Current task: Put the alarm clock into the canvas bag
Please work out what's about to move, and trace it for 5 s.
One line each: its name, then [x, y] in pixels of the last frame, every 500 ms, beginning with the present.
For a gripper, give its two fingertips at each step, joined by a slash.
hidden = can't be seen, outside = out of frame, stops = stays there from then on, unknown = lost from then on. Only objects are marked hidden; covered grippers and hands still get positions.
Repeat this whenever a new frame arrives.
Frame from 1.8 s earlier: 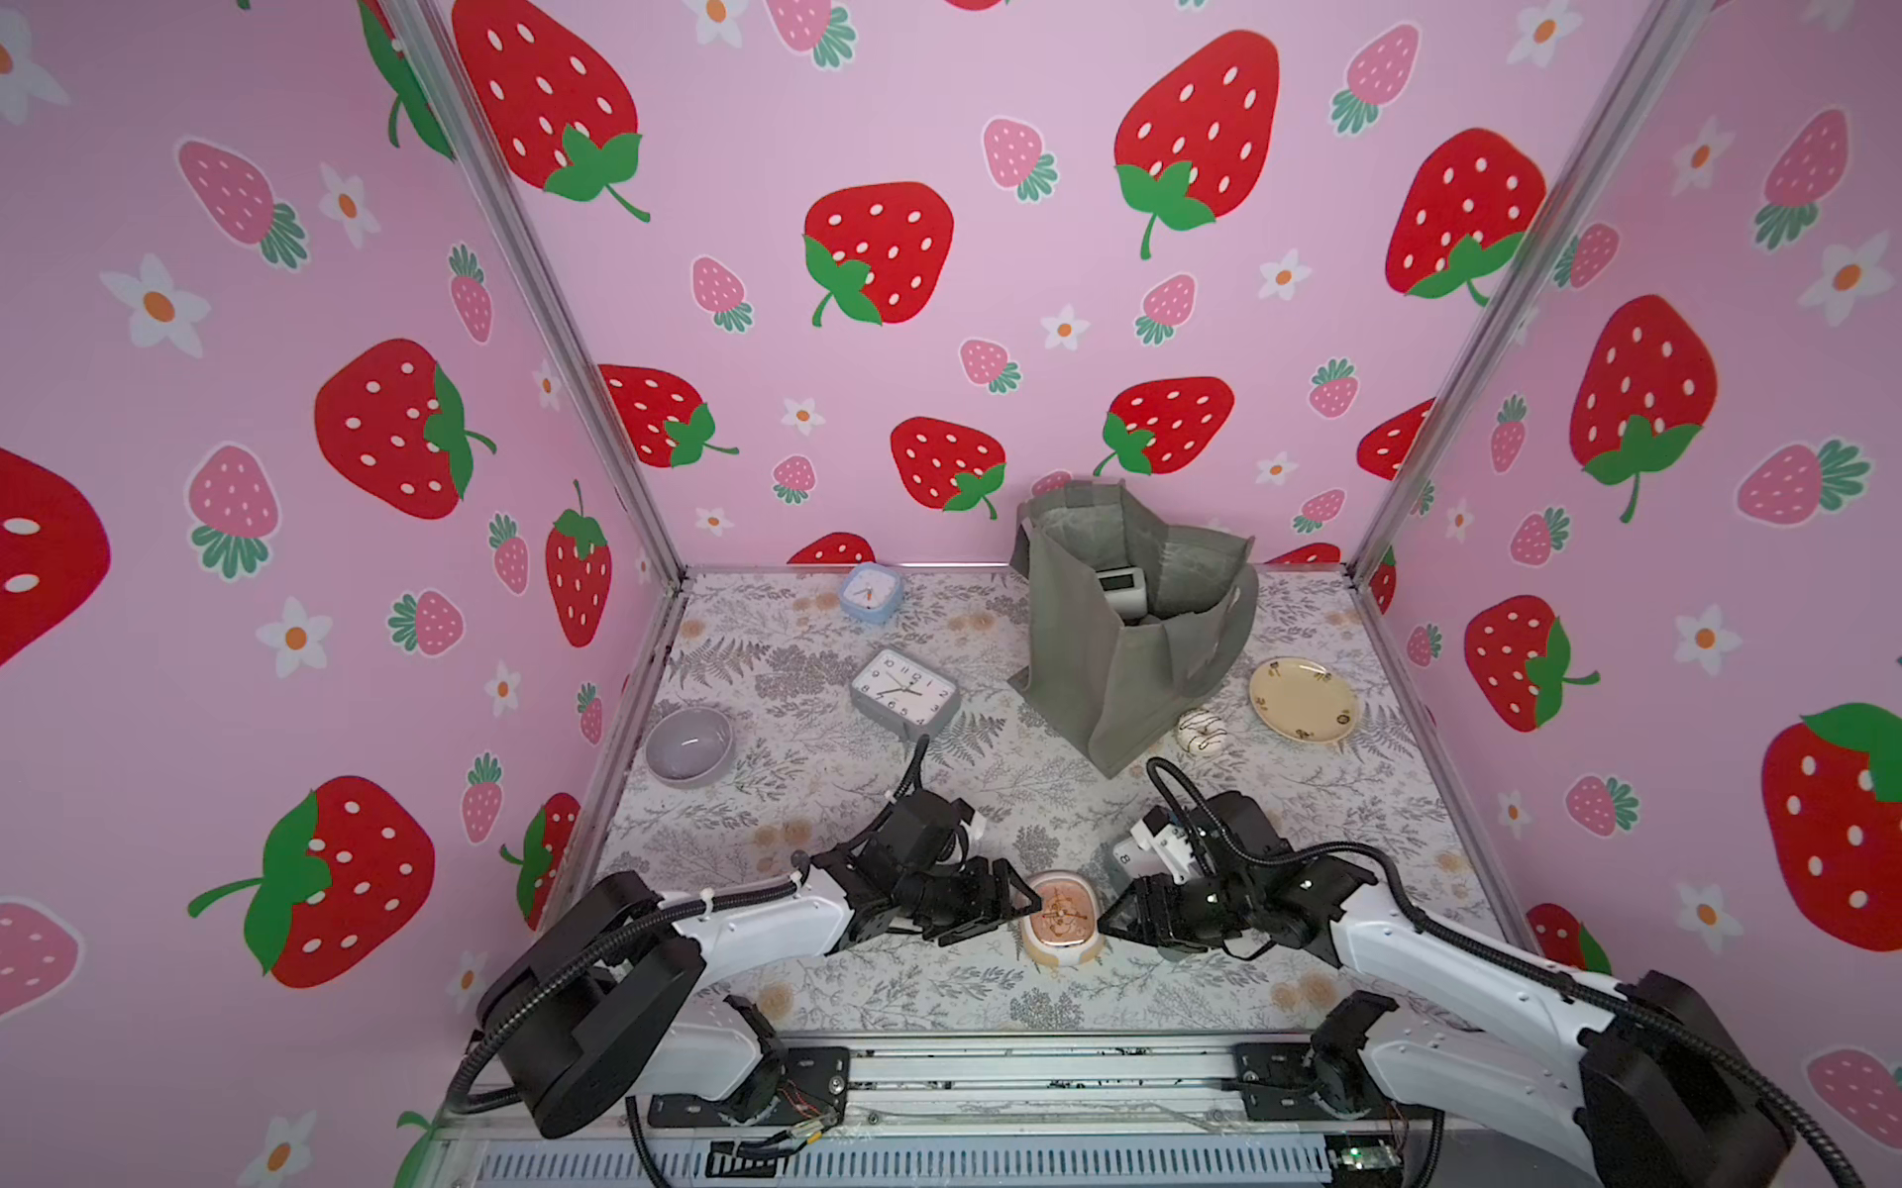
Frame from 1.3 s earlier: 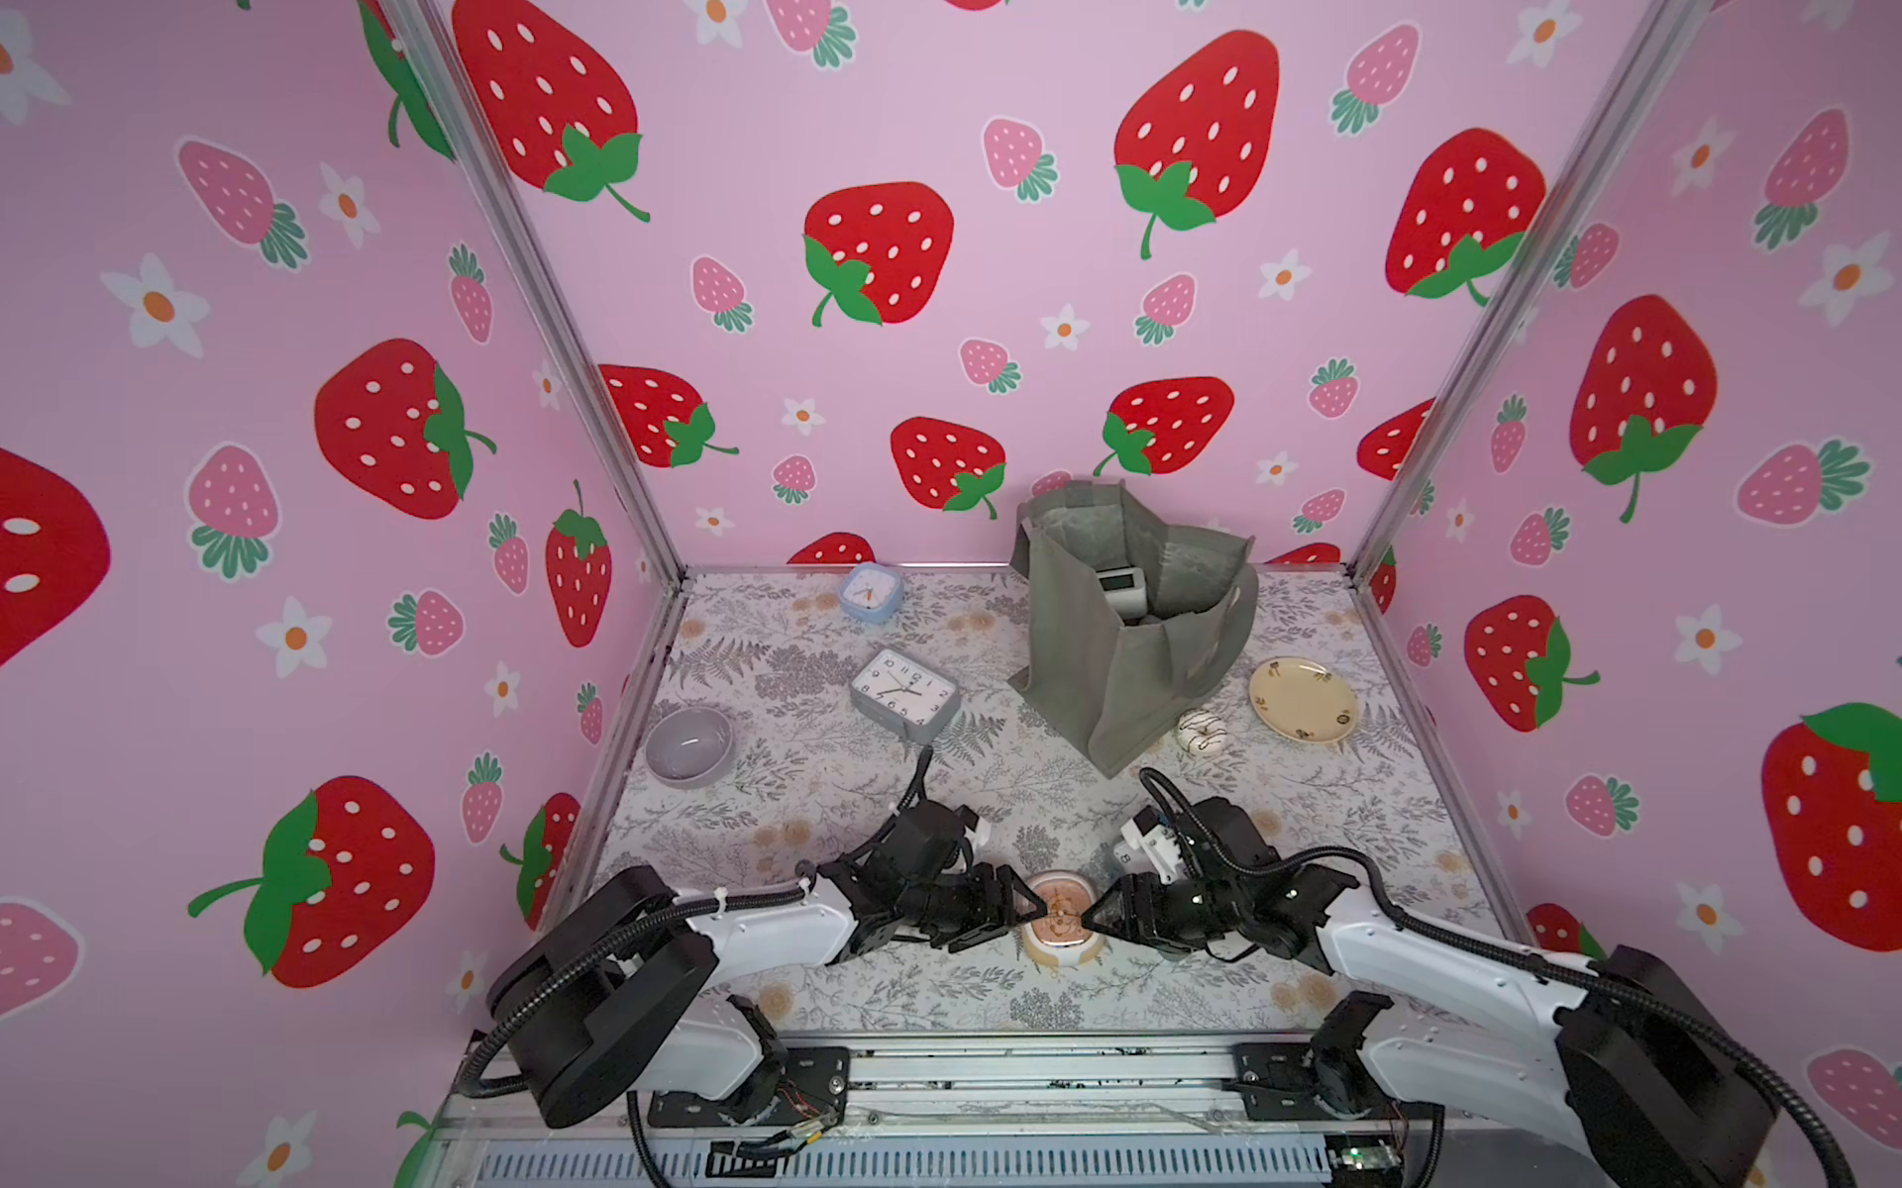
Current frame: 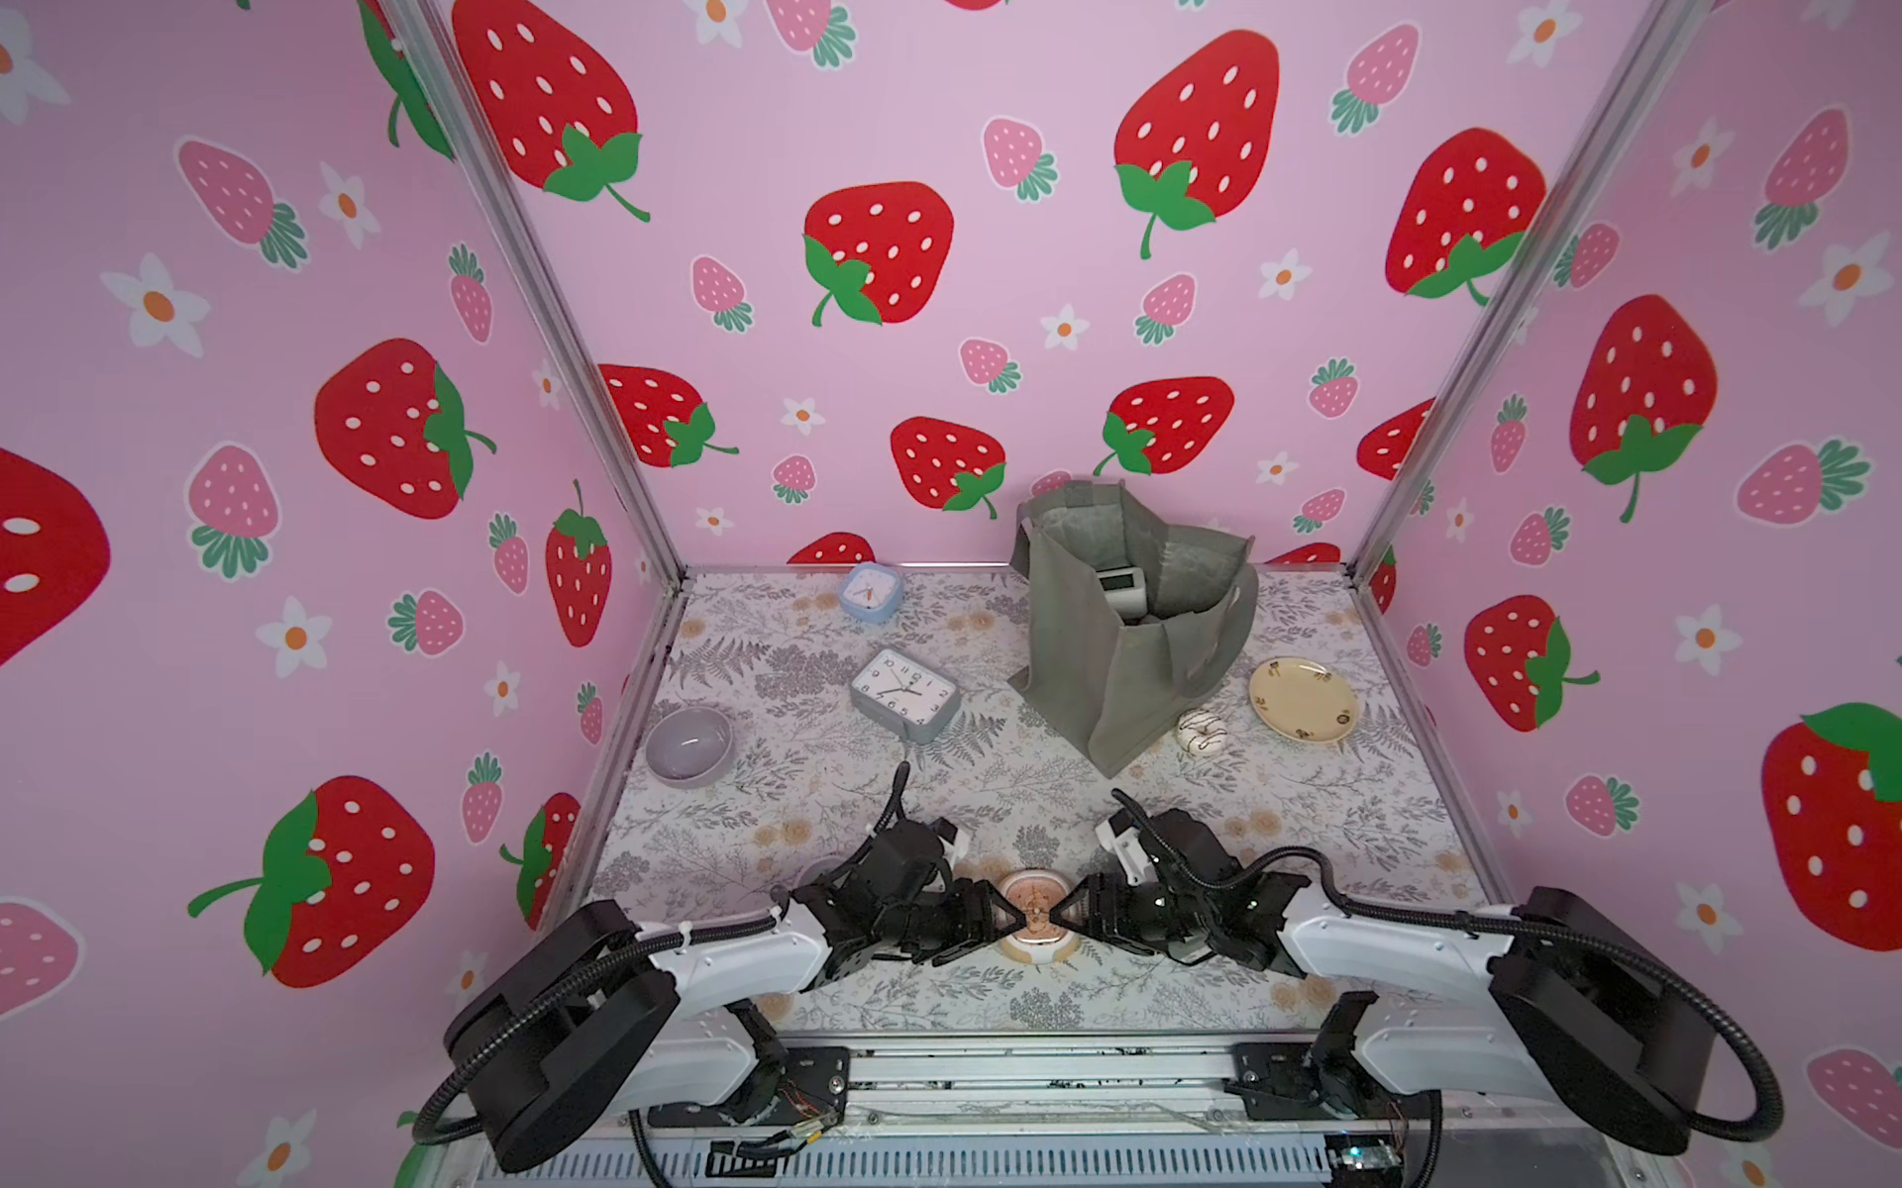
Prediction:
round orange alarm clock: [1034, 909] [1031, 906] [1028, 902] [1026, 898] [1031, 888] [1021, 878] [1013, 870] stops
robot's left gripper: [990, 936]/[1023, 922] [996, 932]/[1017, 922] [995, 933]/[1013, 924] [993, 933]/[1010, 924] [1003, 931]/[1016, 925] [988, 938]/[1003, 932] [964, 916]/[996, 902] [960, 900]/[991, 882] [965, 896]/[994, 879] [966, 880]/[989, 865] [962, 882]/[988, 865]
robot's right gripper: [1053, 914]/[1085, 927] [1049, 909]/[1077, 922] [1049, 904]/[1082, 920] [1044, 909]/[1067, 921] [1056, 891]/[1076, 902] [1050, 916]/[1073, 924] [1037, 873]/[1075, 882] [1025, 863]/[1061, 872] [1019, 861]/[1048, 870] [1022, 874]/[1043, 883] [1031, 866]/[1058, 878]

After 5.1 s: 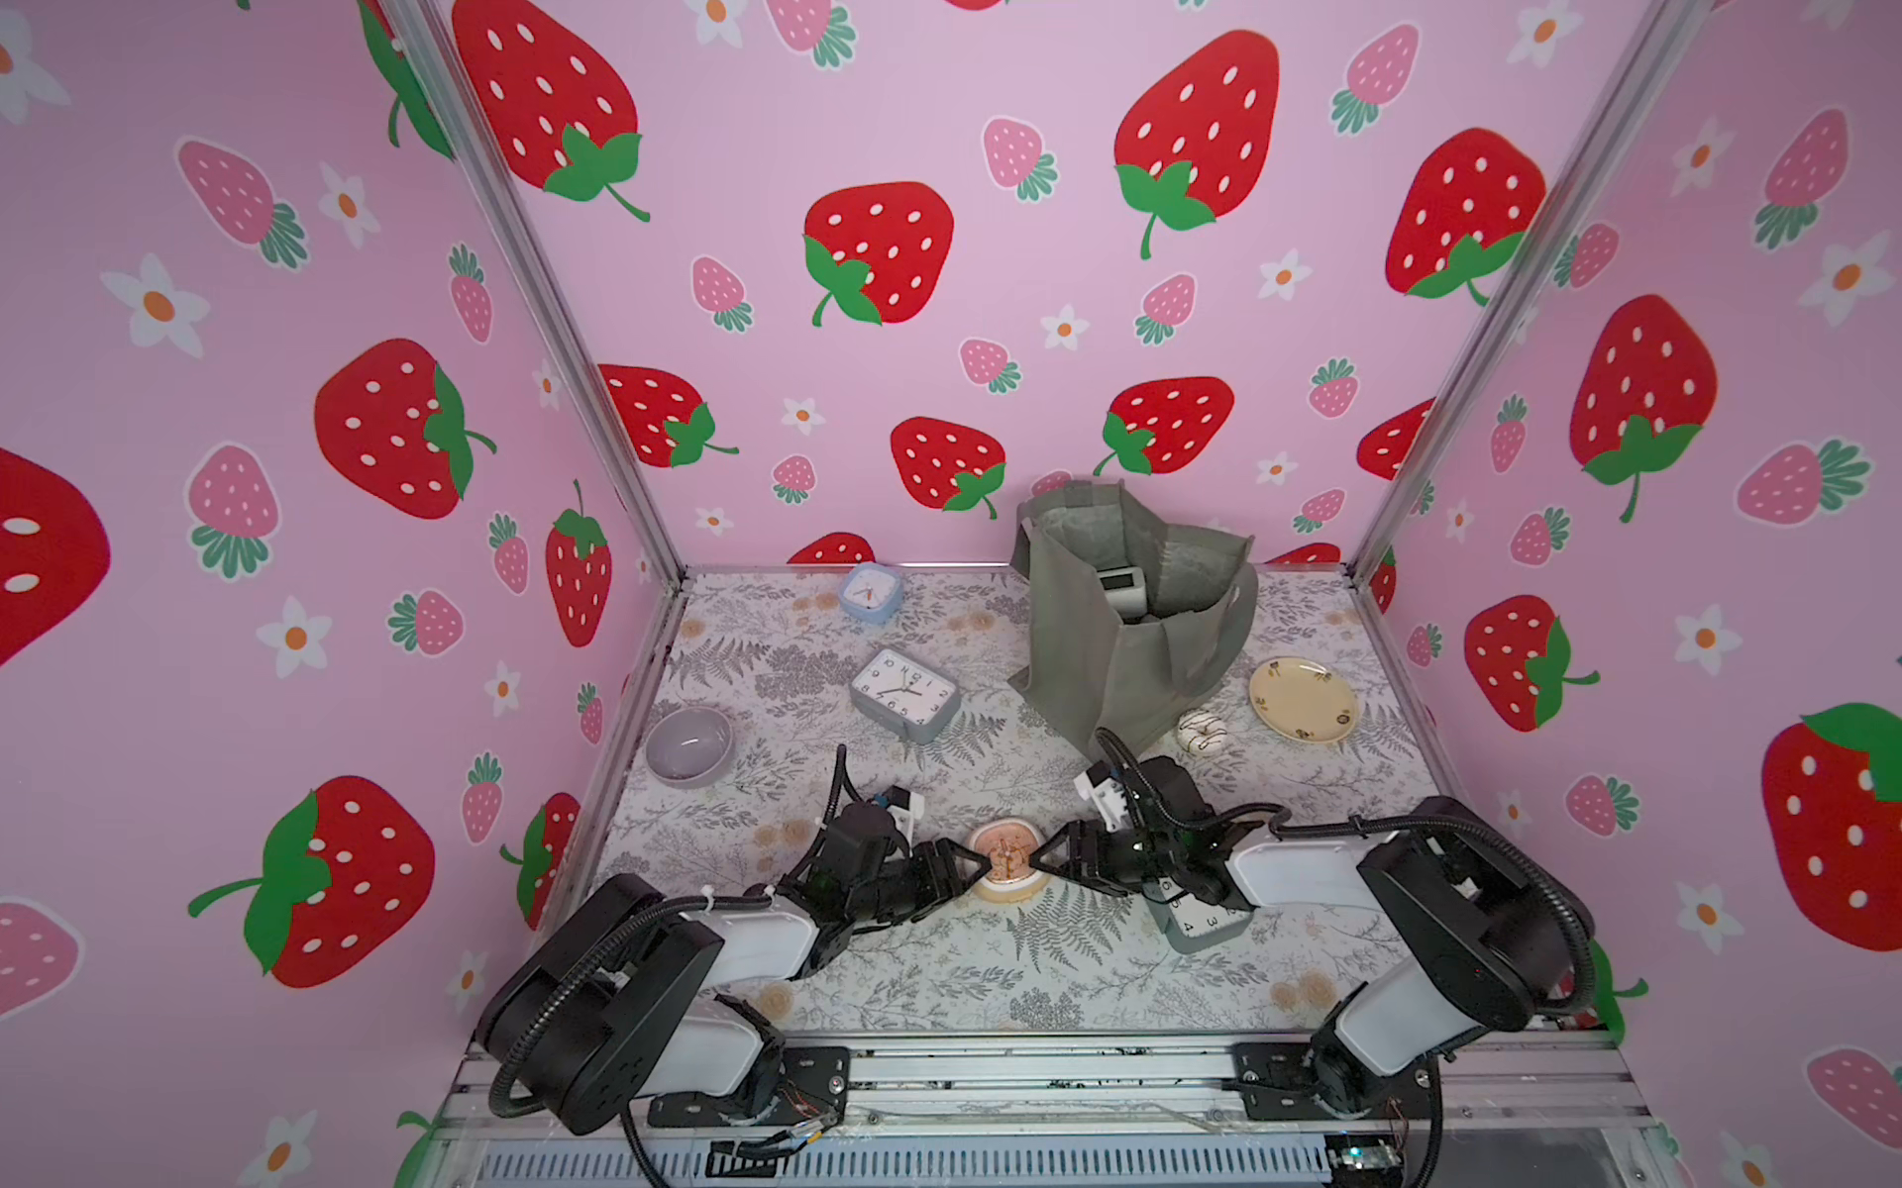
round orange alarm clock: [1007, 861] [1009, 859] [1010, 856] [1014, 855] [1016, 855] [1017, 854] [1019, 852] [1016, 849] [1016, 841] [1022, 820] [1046, 707]
robot's left gripper: [959, 882]/[986, 865] [967, 873]/[990, 856] [973, 863]/[991, 849] [974, 861]/[992, 848] [975, 860]/[993, 847] [974, 858]/[992, 844] [975, 855]/[992, 842] [973, 853]/[990, 839] [970, 852]/[986, 838] [950, 856]/[973, 840] [931, 783]/[967, 774]
robot's right gripper: [1031, 862]/[1060, 874] [1021, 855]/[1047, 866] [1025, 854]/[1045, 867] [1031, 857]/[1048, 870] [1034, 859]/[1051, 873] [1035, 856]/[1051, 869] [1032, 857]/[1048, 870] [1024, 852]/[1039, 866] [1013, 840]/[1025, 851] [1021, 824]/[1033, 830] [1042, 720]/[1057, 717]

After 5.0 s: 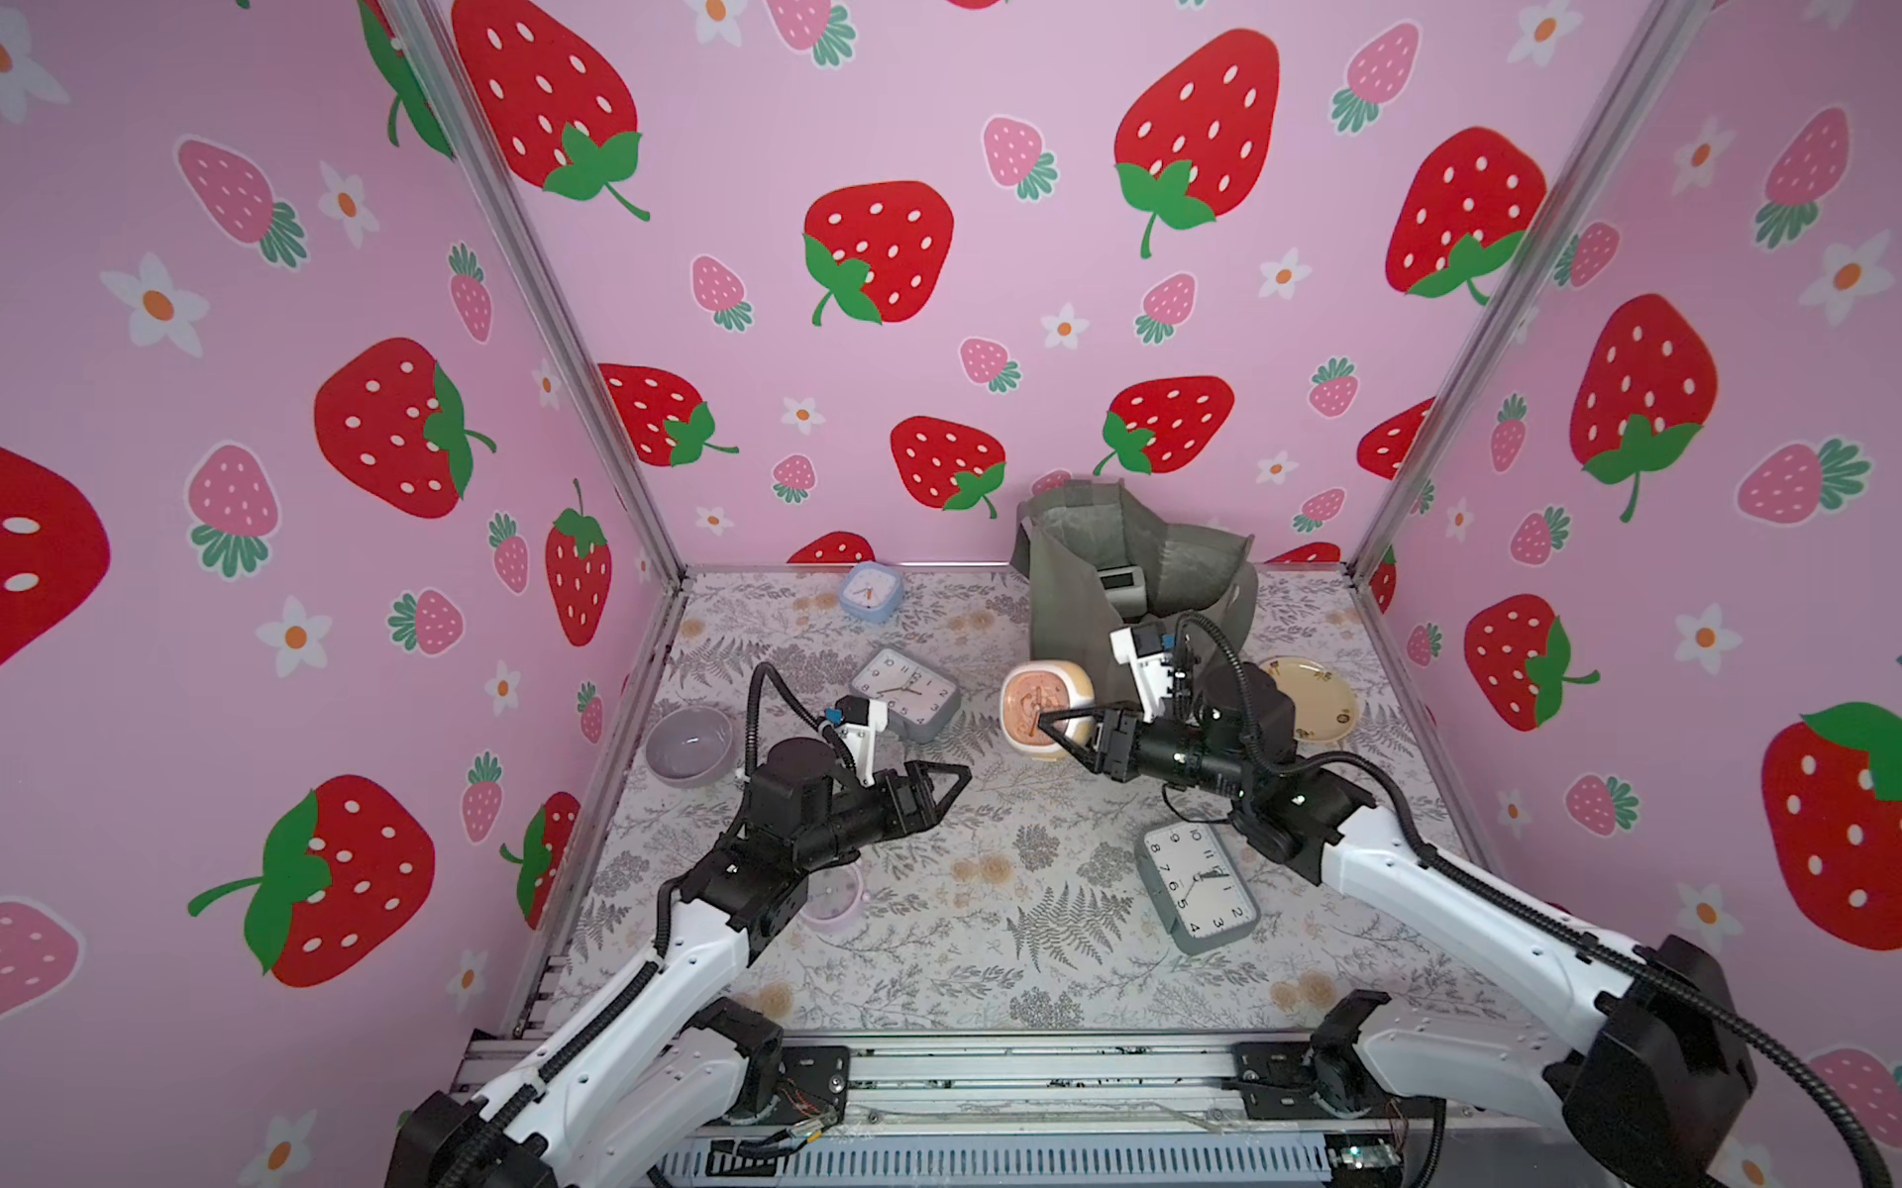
round orange alarm clock: [1046, 707] [1129, 549] [1120, 549] [1114, 560] hidden hidden hidden hidden hidden hidden hidden
green rectangular alarm clock: [1195, 882] [1195, 882] [1195, 882] [1195, 882] [1195, 882] [1195, 882] [1195, 882] [1195, 882] [1195, 882] [1191, 886] [1156, 906]
robot's left gripper: [931, 783]/[967, 774] [947, 697]/[986, 687] [962, 635]/[1009, 633] [962, 615]/[1005, 613] [962, 611]/[1005, 610] [960, 610]/[1004, 609] [940, 617]/[986, 613] [959, 683]/[1007, 681] [1007, 789]/[1048, 774] [1020, 797]/[1061, 782] [1002, 806]/[1043, 791]
robot's right gripper: [1042, 720]/[1057, 718] [1118, 562]/[1142, 560] [1121, 548]/[1148, 550] [1091, 574]/[1116, 575] [1088, 632]/[1111, 632] [1085, 632]/[1143, 632] [1150, 552]/[1224, 554] [1167, 663]/[1242, 660] [1169, 813]/[1238, 819] [1168, 829]/[1235, 850] [1130, 857]/[1189, 874]

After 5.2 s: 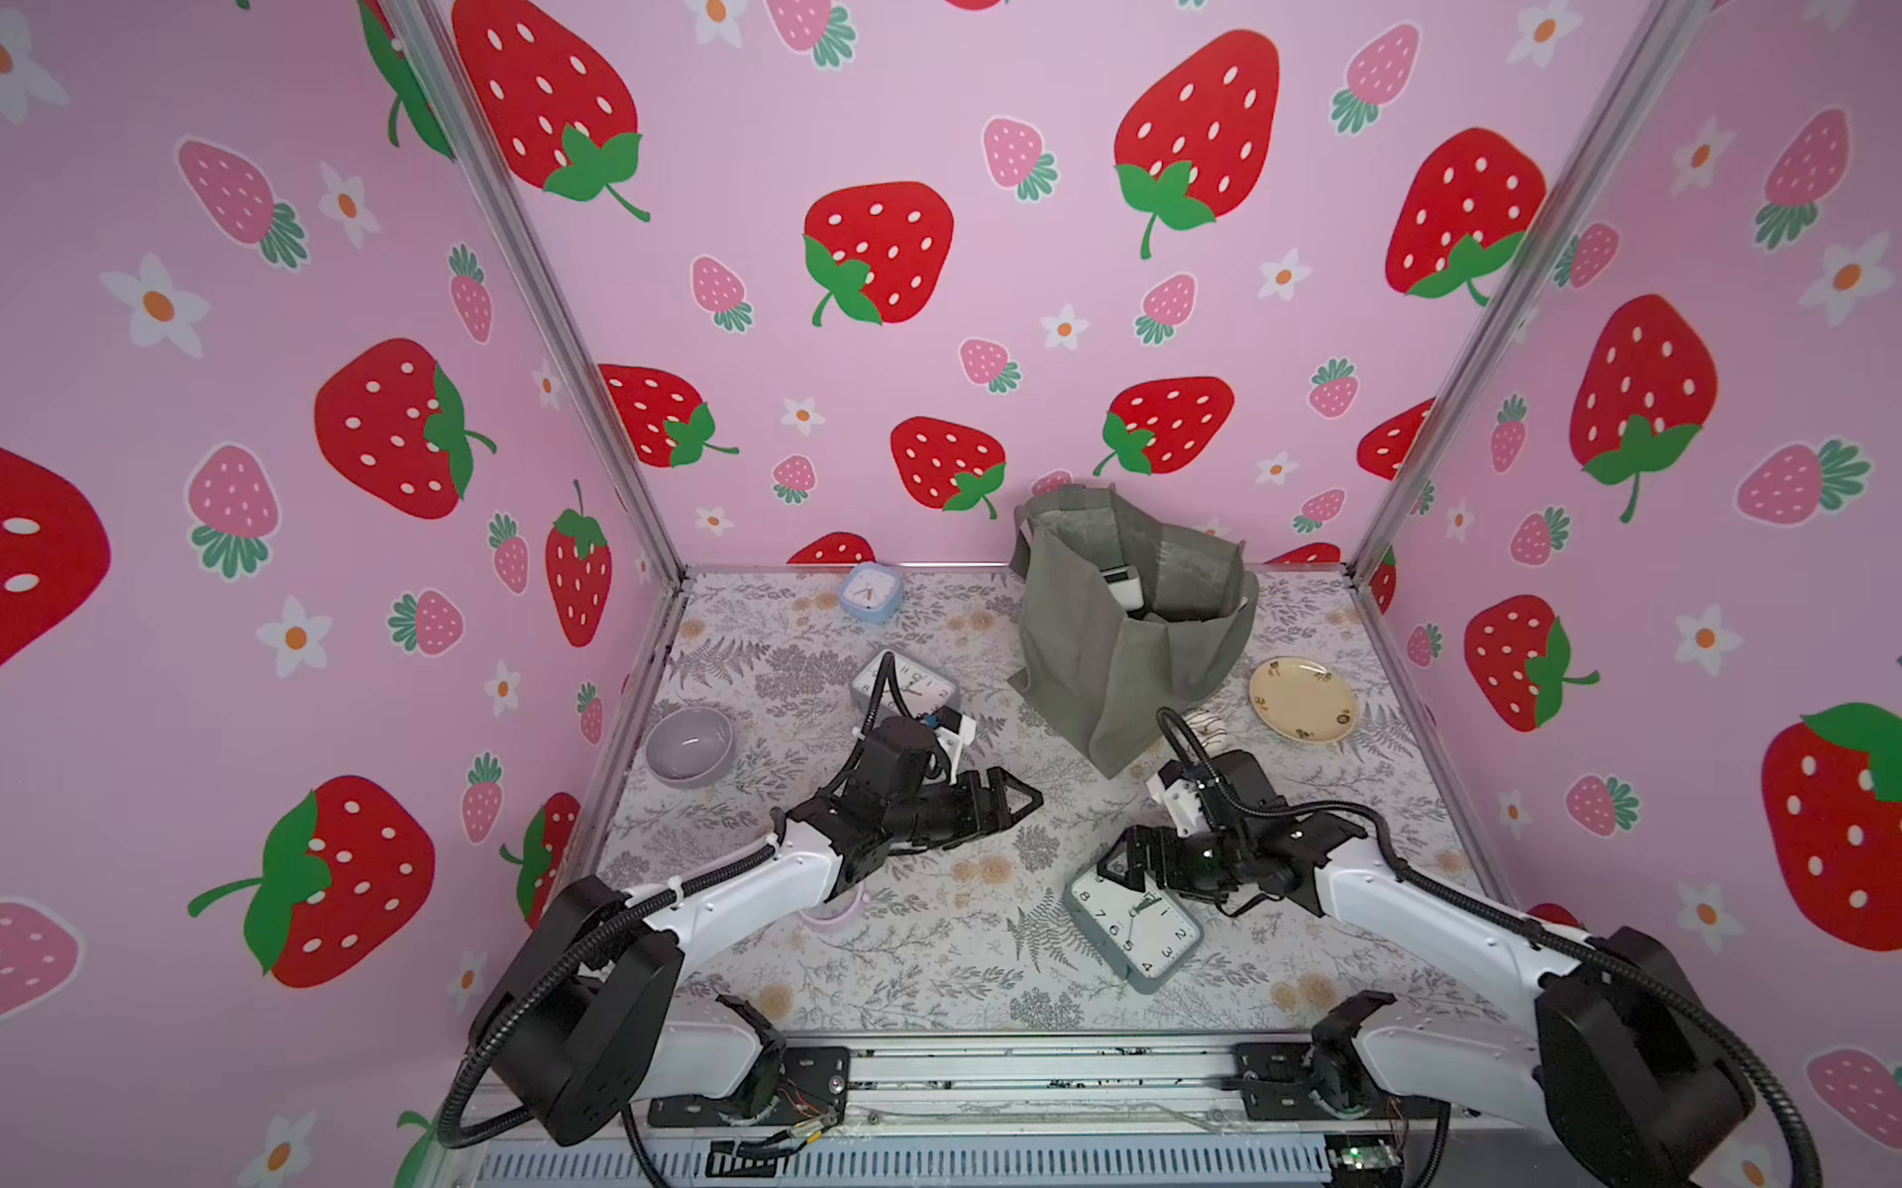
green rectangular alarm clock: [1132, 918] [1126, 924] [1126, 924] [1129, 921] [1119, 900] [1106, 887] [1097, 878] [1100, 873] [1104, 870] [1113, 847] [1112, 838]
robot's left gripper: [999, 815]/[1040, 800] [1019, 884]/[1061, 876] [1044, 927]/[1081, 918] [1067, 932]/[1100, 920] [1076, 903]/[1105, 891] [1056, 869]/[1082, 856] [1054, 865]/[1076, 854] [1080, 844]/[1100, 835] [1088, 838]/[1109, 829] [1129, 871]/[1150, 864] [1125, 868]/[1148, 863]
robot's right gripper: [1101, 869]/[1158, 881] [1130, 837]/[1187, 856] [1145, 881]/[1203, 906] [1134, 882]/[1187, 907] [1110, 880]/[1154, 900] [1094, 871]/[1136, 892] [1089, 873]/[1132, 892] [1084, 877]/[1125, 896] [1090, 885]/[1128, 903] [1105, 874]/[1138, 890] [1110, 869]/[1144, 883]

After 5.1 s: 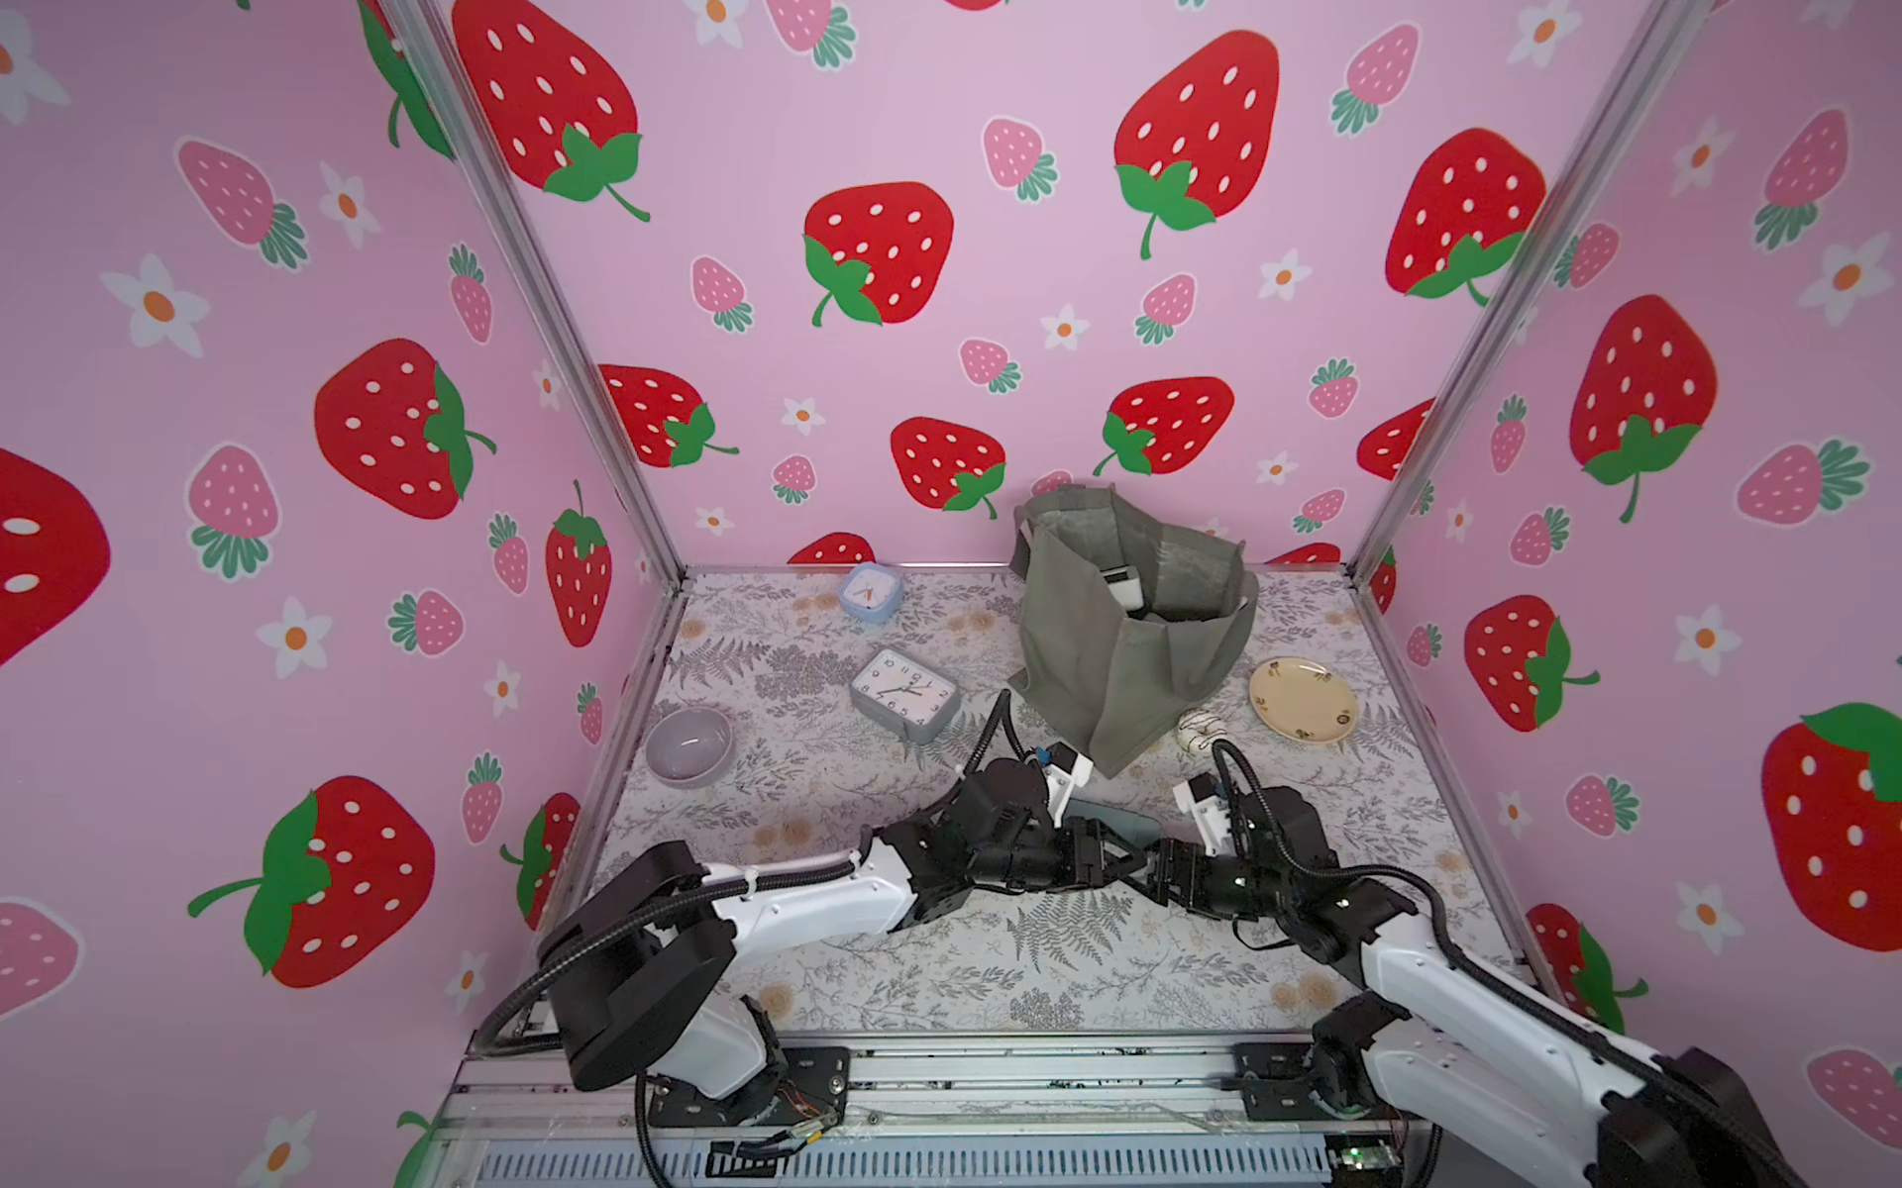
green rectangular alarm clock: [1112, 838] [1094, 835] [1094, 835] [1094, 835] [1093, 831] [1088, 805] [1110, 629] [1137, 496] [1133, 549] [1162, 597] [1156, 603]
robot's left gripper: [1119, 863]/[1145, 858] [1035, 815]/[1071, 809] [990, 837]/[1031, 831] [975, 840]/[1014, 832] [971, 841]/[1011, 832] [966, 836]/[1006, 826] [969, 788]/[1009, 777] [966, 722]/[1007, 710] [964, 709]/[1007, 698] [953, 705]/[994, 693] [933, 704]/[975, 691]
robot's right gripper: [1112, 869]/[1147, 882] [1103, 806]/[1155, 780] [1080, 839]/[1129, 782] [1069, 843]/[1108, 780] [1078, 850]/[1102, 802] [1078, 829]/[1093, 798] [1104, 601]/[1133, 575] [1133, 494]/[1168, 480] [1099, 549]/[1127, 537] [1128, 617]/[1155, 614] [1129, 583]/[1190, 579]

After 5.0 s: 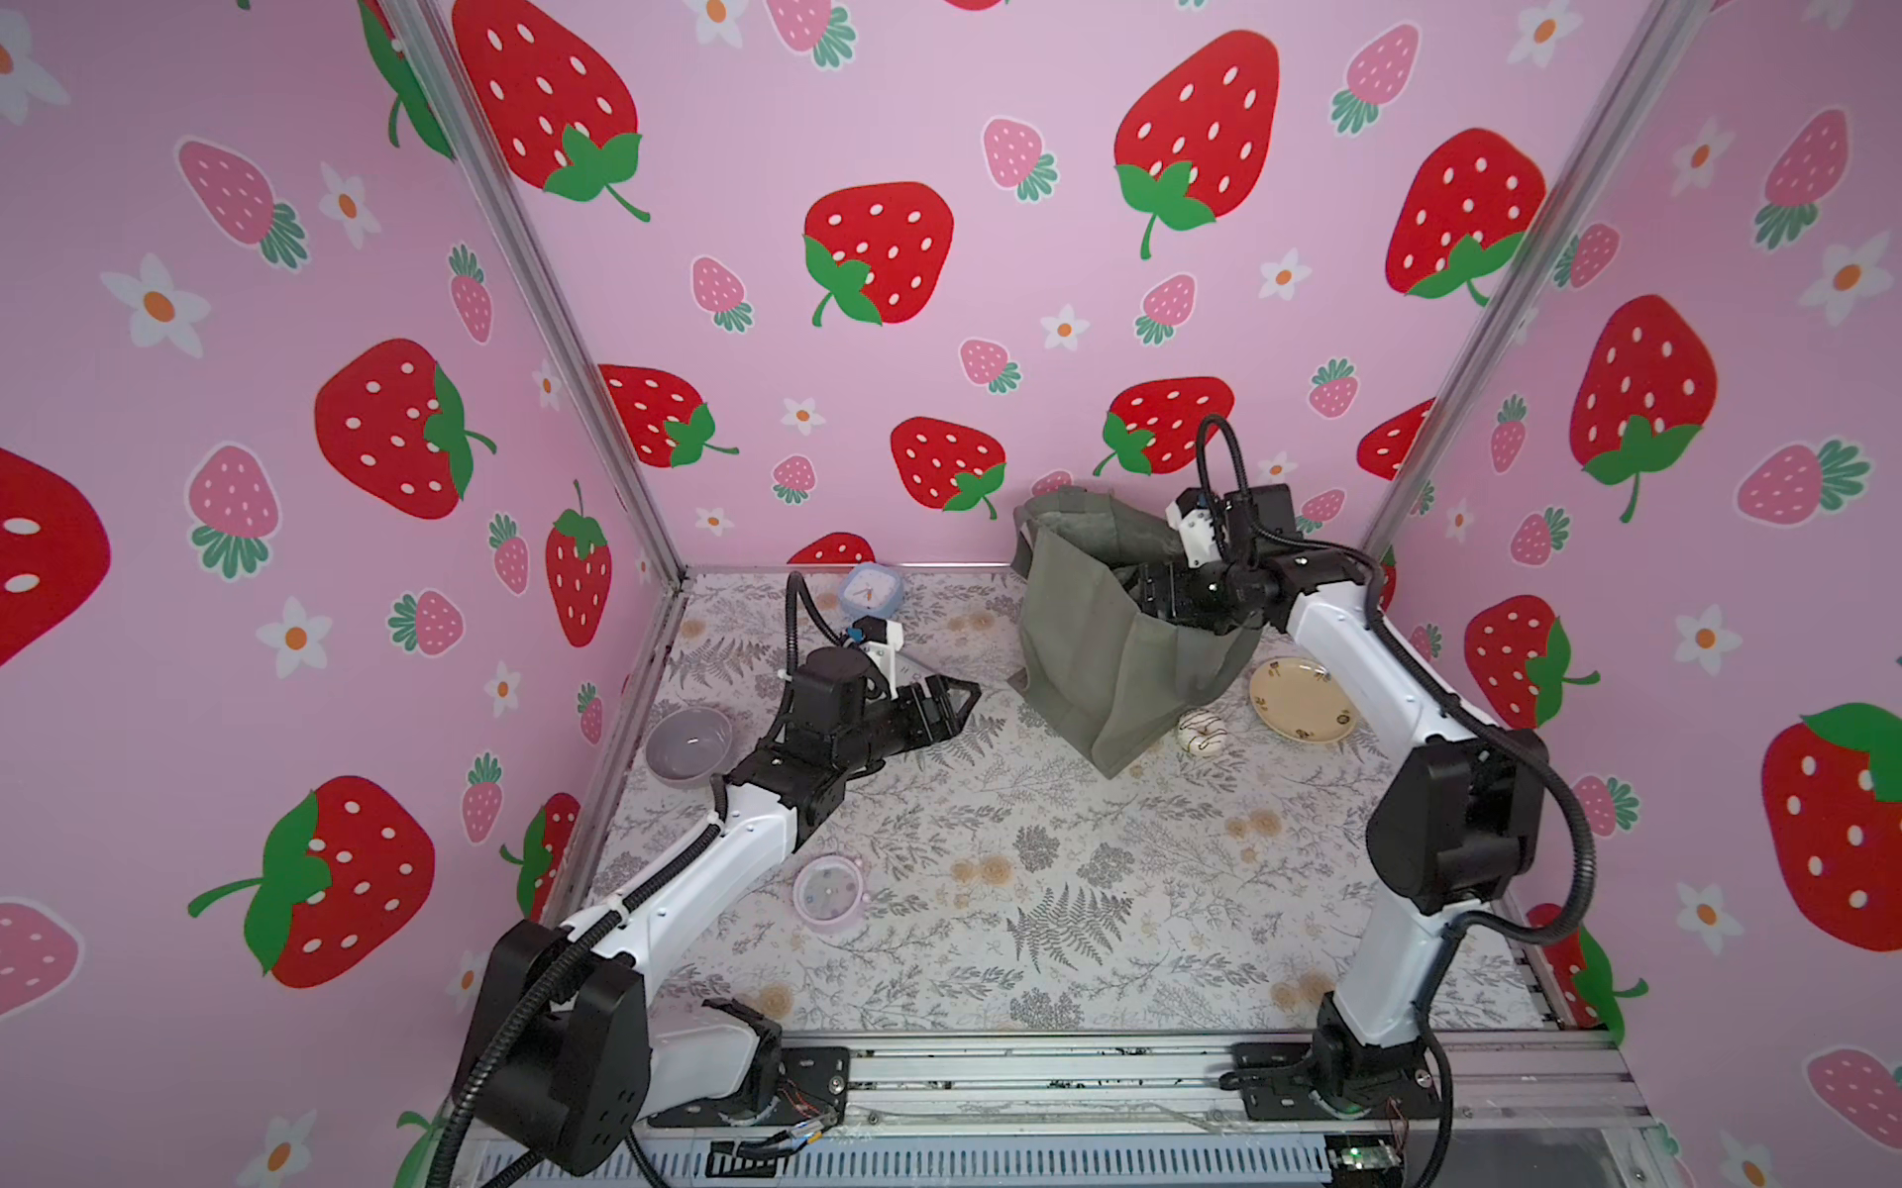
robot's left gripper: [935, 703]/[978, 690] [897, 705]/[945, 686] [846, 744]/[875, 702] [856, 737]/[876, 700] [862, 717]/[880, 683] [861, 716]/[883, 680] [839, 726]/[861, 689] [849, 725]/[863, 702] [854, 716]/[860, 704] [857, 708]/[858, 707] [859, 696]/[859, 695]
robot's right gripper: [1126, 591]/[1185, 588] [1178, 504]/[1251, 490] [975, 665]/[1024, 628] [919, 664]/[949, 646] [909, 685]/[941, 666] [907, 702]/[935, 684] [909, 724]/[935, 708] [903, 707]/[927, 697] [904, 700]/[925, 693] [908, 697]/[929, 691] [915, 710]/[938, 704]

